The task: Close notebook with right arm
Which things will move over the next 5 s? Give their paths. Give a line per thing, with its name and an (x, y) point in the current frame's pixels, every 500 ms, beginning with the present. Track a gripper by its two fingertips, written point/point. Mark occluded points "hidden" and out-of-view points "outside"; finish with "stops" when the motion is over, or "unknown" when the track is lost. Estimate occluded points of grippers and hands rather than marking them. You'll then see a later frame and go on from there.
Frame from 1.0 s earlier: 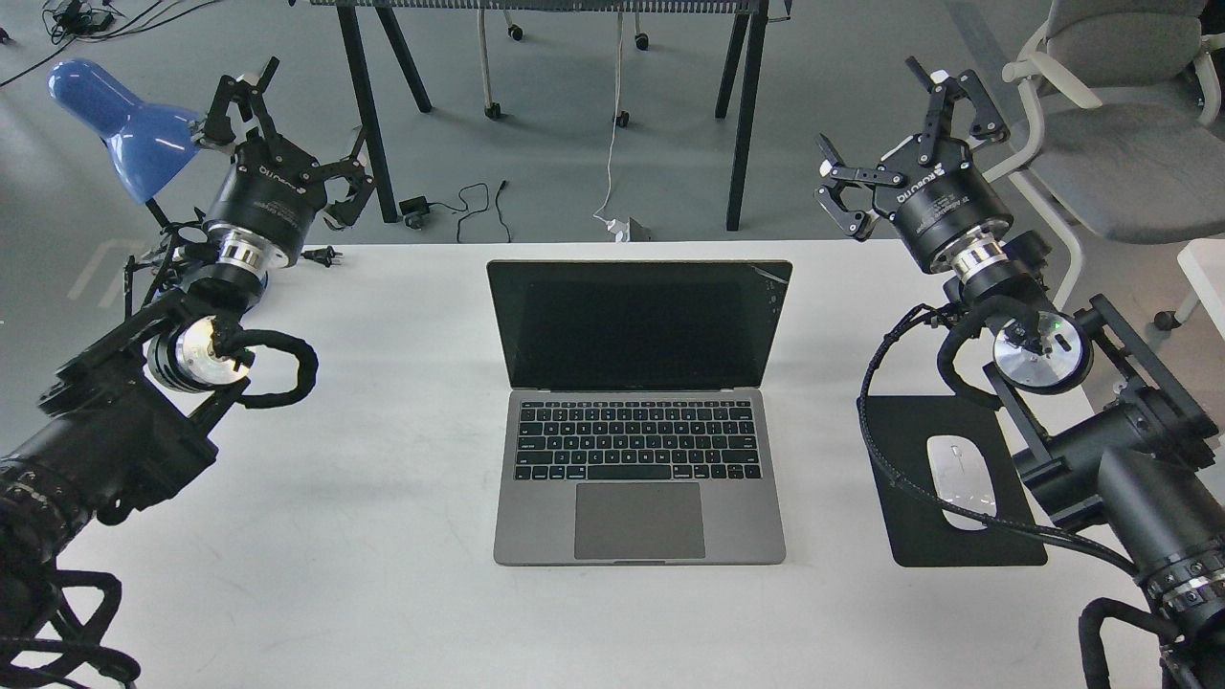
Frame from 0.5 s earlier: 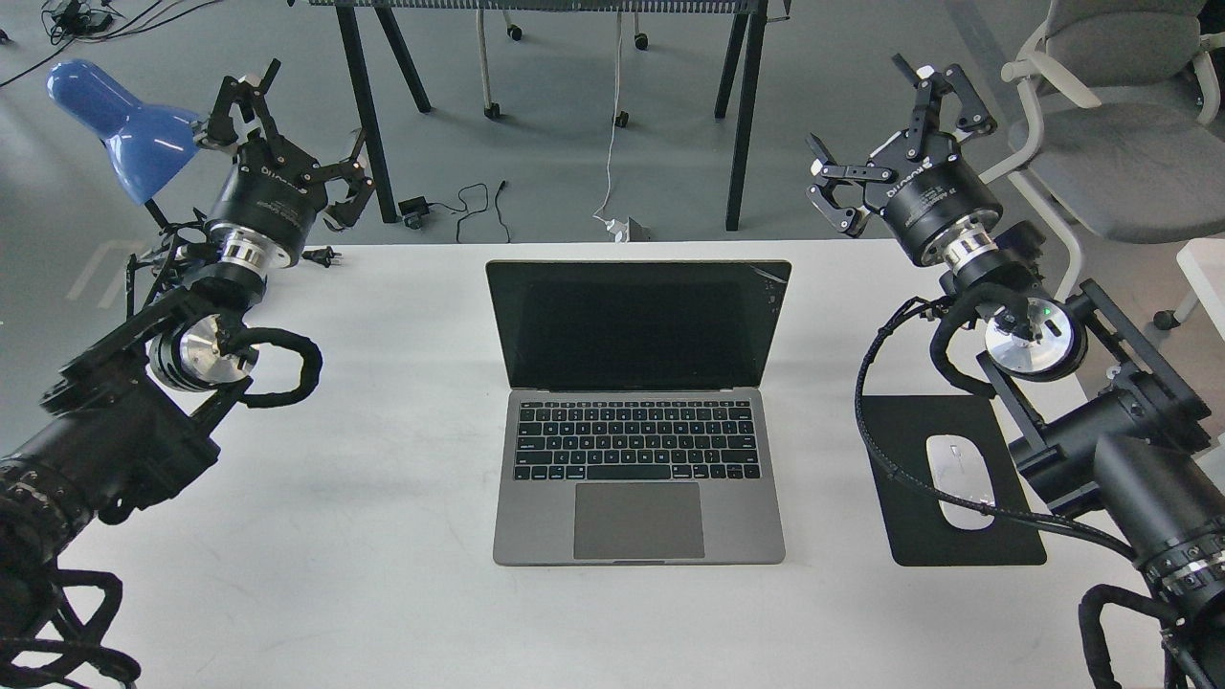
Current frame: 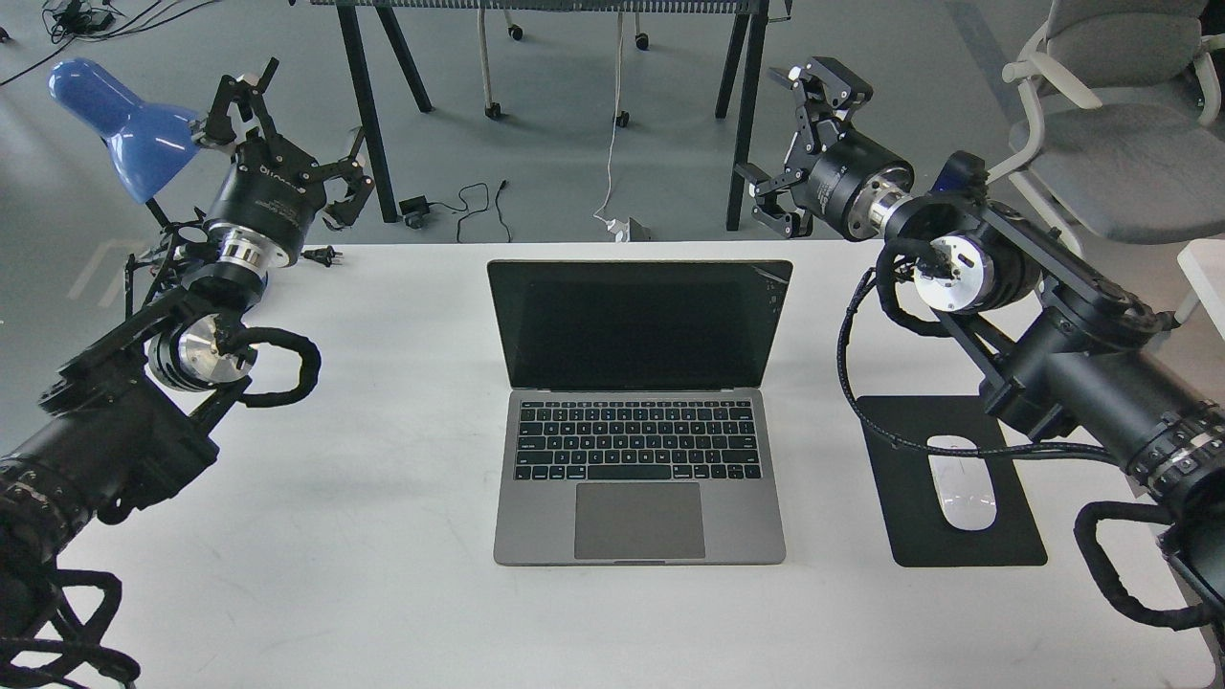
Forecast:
grey laptop: (639, 411) (639, 411) (639, 411) (639, 411) (639, 415) (639, 419) (639, 432) (639, 452) (639, 471) stops
robot's right gripper: (773, 72)/(741, 159) (731, 107)/(718, 192) (696, 106)/(703, 189) (685, 137)/(710, 210) (691, 155)/(723, 223) (675, 166)/(711, 233) (648, 206)/(690, 268) (619, 256)/(667, 313) (619, 329)/(672, 379) (623, 403)/(680, 446) (648, 460)/(703, 506)

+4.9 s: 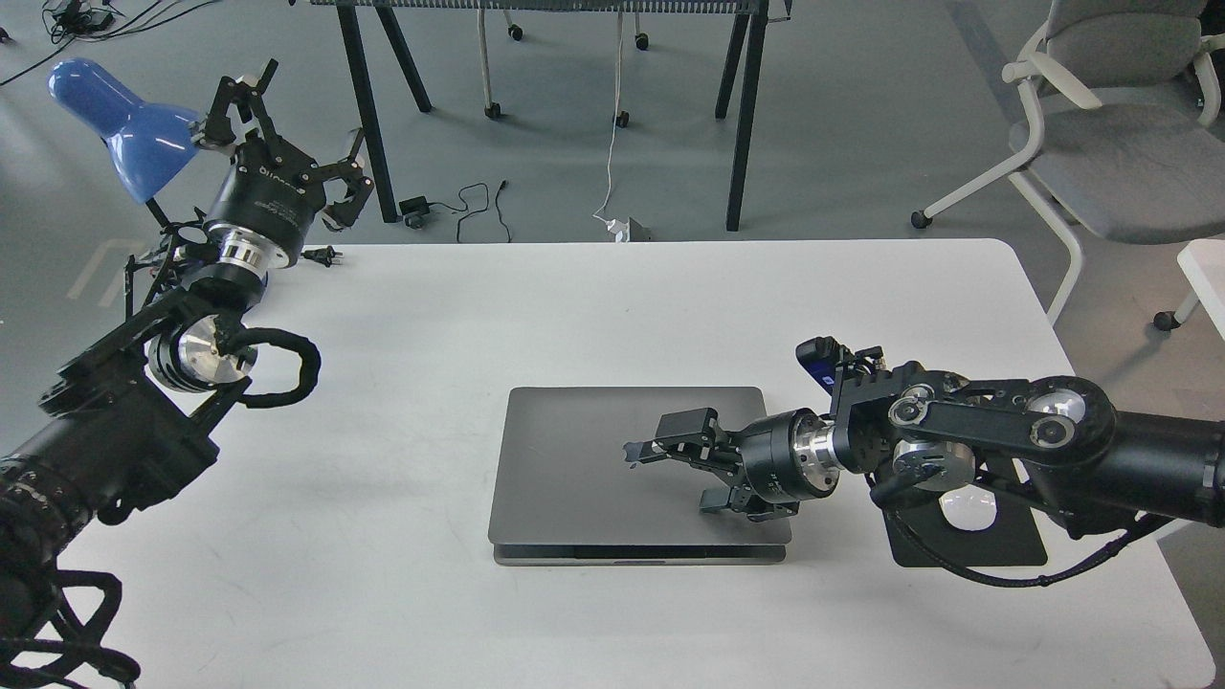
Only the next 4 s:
robot's right gripper: (644, 454)/(699, 500) (660, 478)/(713, 527) (661, 472)/(713, 522) (643, 426)/(690, 480) (752, 33)/(730, 132) outside/(803, 69) (909, 30)/(815, 92) (898, 42)/(805, 100) (878, 65)/(792, 127)

